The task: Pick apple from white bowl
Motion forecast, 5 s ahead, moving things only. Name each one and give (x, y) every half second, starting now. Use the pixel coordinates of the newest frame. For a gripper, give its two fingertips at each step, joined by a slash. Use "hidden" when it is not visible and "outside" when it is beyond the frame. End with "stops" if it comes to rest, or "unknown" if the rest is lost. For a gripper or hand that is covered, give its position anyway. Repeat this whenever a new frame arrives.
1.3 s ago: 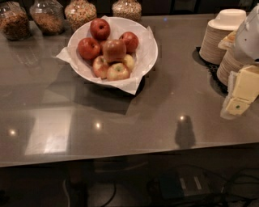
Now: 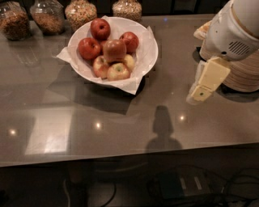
robot gripper with yellow fingers: (191, 102)/(195, 35) (166, 91)/(175, 30) (140, 81)/(155, 24) (123, 75)/(140, 22) (110, 71)/(127, 21) (109, 68)/(126, 25) (107, 65)/(125, 29) (108, 67)/(125, 32) (107, 67)/(124, 35) (106, 65)/(121, 37) (105, 63)/(117, 40)

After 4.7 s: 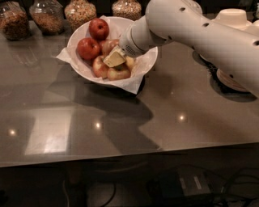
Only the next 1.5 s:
red-yellow apple: (113, 50) (111, 49) (109, 42) (109, 35)
robot gripper with yellow fingers: (106, 63)/(120, 39) (103, 62)/(114, 40) (102, 57)/(112, 34) (102, 51)/(113, 28)

